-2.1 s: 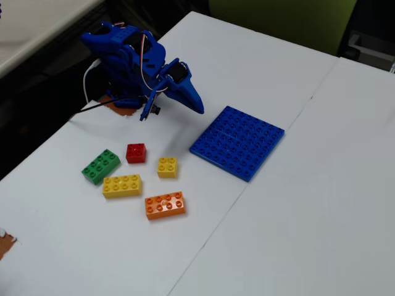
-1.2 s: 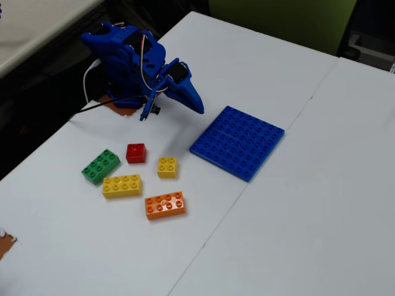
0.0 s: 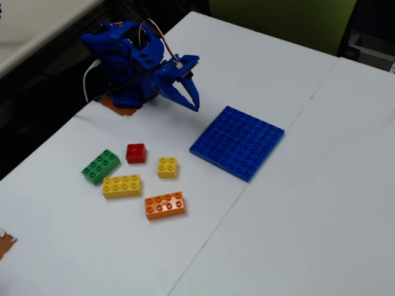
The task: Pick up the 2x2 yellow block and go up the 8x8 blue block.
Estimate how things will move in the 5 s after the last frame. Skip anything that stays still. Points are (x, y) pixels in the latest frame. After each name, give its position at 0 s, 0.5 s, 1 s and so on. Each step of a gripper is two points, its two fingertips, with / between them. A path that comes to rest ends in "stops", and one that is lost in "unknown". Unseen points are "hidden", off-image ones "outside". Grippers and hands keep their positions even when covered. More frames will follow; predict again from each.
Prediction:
2x2 yellow block: (167, 168) (167, 168) (167, 168) (167, 168) (167, 168) (167, 160) (165, 147) (164, 134) (174, 88) (223, 39) (248, 86)
blue robot gripper: (197, 111)/(199, 109) (175, 127)/(183, 118) (163, 142)/(172, 128) (164, 156)/(170, 140) (164, 170)/(169, 153) (163, 168)/(168, 150) (161, 155)/(168, 138) (158, 143)/(167, 126) (165, 95)/(178, 78) (214, 50)/(228, 27) (239, 96)/(252, 76)

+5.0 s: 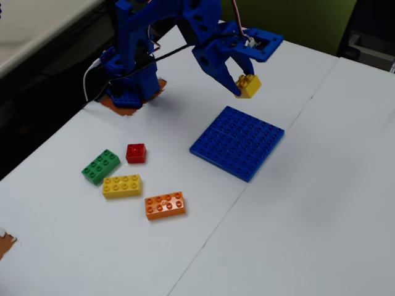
2x2 yellow block: (248, 86) (239, 104) stops
blue robot gripper: (239, 96)/(252, 76) (231, 112)/(242, 95) stops

